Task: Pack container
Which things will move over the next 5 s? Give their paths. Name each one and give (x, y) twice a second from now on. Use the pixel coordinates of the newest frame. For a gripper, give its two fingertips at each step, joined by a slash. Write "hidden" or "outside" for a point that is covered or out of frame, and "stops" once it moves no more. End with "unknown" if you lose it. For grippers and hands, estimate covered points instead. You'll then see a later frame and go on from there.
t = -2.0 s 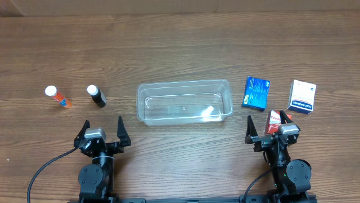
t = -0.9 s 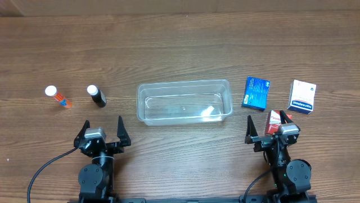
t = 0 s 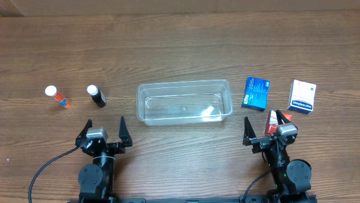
dark bottle with white cap: (97, 96) (97, 96) hidden hidden (97, 96) (97, 96) (110, 79) (127, 84) (143, 96) (149, 101) (149, 101)
robot's left gripper: (91, 121)/(121, 118) (82, 109)/(115, 105) (89, 110)/(121, 105) (70, 92)/(99, 81) (87, 92)/(100, 86) (90, 94)/(98, 90) (99, 77)/(106, 75) (142, 89)/(150, 88) (145, 92)/(152, 92) (140, 96)/(157, 95) (60, 75)/(92, 59)
robot's right gripper: (247, 119)/(276, 112) (246, 95)/(276, 91) (241, 92)/(270, 90) (247, 89)/(276, 90) stops

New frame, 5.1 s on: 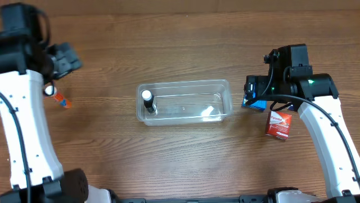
orange tube with white cap: (58, 97) (58, 97) (58, 97) (99, 96) (140, 96) (148, 105) (147, 113) stops
robot's left gripper: (42, 82)/(73, 63) (41, 105)/(65, 87) (53, 101)/(64, 94) (61, 93)/(66, 90) (136, 89)/(142, 89) (146, 108)/(152, 108) (140, 108)/(155, 108) (140, 90)/(156, 90) (91, 74)/(117, 67) (80, 77)/(108, 67) (80, 77)/(108, 67)
robot's right gripper: (246, 90)/(274, 90) (245, 90)/(274, 91) (245, 90)/(274, 91) (245, 90)/(274, 90) (245, 90)/(274, 91) (245, 90)/(274, 91) (245, 90)/(274, 91) (245, 90)/(274, 91) (260, 69)/(292, 71) (251, 83)/(278, 87) (245, 93)/(270, 97)

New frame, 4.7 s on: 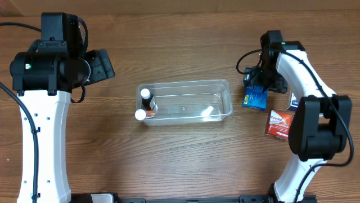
blue box: (256, 94) (256, 94) (256, 88) (255, 69) (235, 81) (215, 94) (210, 104) stops
robot's right gripper: (248, 88)/(274, 92) (244, 93)/(269, 97) (247, 97)/(265, 100) (234, 73)/(257, 73) (206, 99)/(226, 97) (204, 99)/(227, 97) (208, 96)/(235, 93) (312, 67)/(341, 80) (295, 92)/(321, 101) (292, 92)/(317, 100) (288, 98)/(310, 106)

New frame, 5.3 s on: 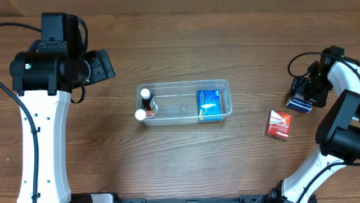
white Hansaplast box: (302, 96) (247, 92) (192, 88) (187, 100) (185, 104) stops
robot's left gripper: (79, 77)/(108, 67) (79, 77)/(108, 67) (79, 78)/(108, 67) (79, 78)/(108, 68) (79, 78)/(108, 68) (79, 79)/(108, 69) (89, 88)/(114, 81) (130, 120)/(130, 120) (135, 114)/(135, 114) (138, 113)/(138, 113) (139, 108)/(141, 108)
robot's right gripper: (290, 97)/(309, 104) (266, 67)/(288, 69) (180, 97)/(201, 93) (178, 106)/(198, 104) (176, 108)/(200, 105) (181, 109)/(206, 105) (267, 68)/(285, 74) (278, 73)/(298, 82) stops

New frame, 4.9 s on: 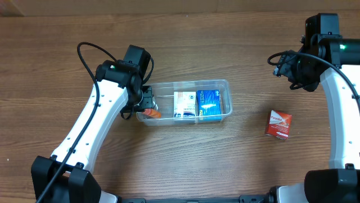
red Panadol box: (278, 125) (278, 125) (278, 125) (278, 125) (278, 125) (278, 125) (278, 125) (278, 125) (281, 120) (259, 98) (220, 83)
robot's left gripper: (139, 108)/(140, 108) (143, 105)/(144, 105) (147, 102)/(149, 102) (149, 100)/(152, 100) (148, 100)/(153, 99) (145, 95)/(150, 95) (82, 80)/(101, 72) (79, 80)/(97, 71) stops
robot's right gripper: (278, 73)/(297, 82) (278, 73)/(298, 82) (277, 73)/(298, 82) (277, 73)/(298, 82) (277, 73)/(298, 82) (275, 72)/(300, 83) (293, 90)/(321, 104) (269, 119)/(294, 128) (269, 126)/(287, 132) (253, 78)/(273, 79) (206, 89)/(226, 88)

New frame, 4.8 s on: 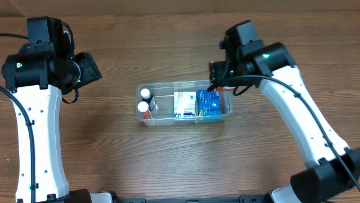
red Panadol box: (222, 77) (217, 94) (217, 102) stops
robot's left gripper: (79, 80)/(97, 71) (79, 80)/(97, 71) (79, 80)/(97, 71) (82, 74)/(112, 64) (89, 78)/(118, 71) (68, 94)/(106, 91) (76, 124)/(112, 122) stops
robot's right gripper: (212, 80)/(233, 79) (207, 98)/(226, 97) (205, 98)/(227, 96) (218, 50)/(247, 52) (242, 49)/(272, 53) (256, 55)/(288, 61) (253, 81)/(283, 88) stops

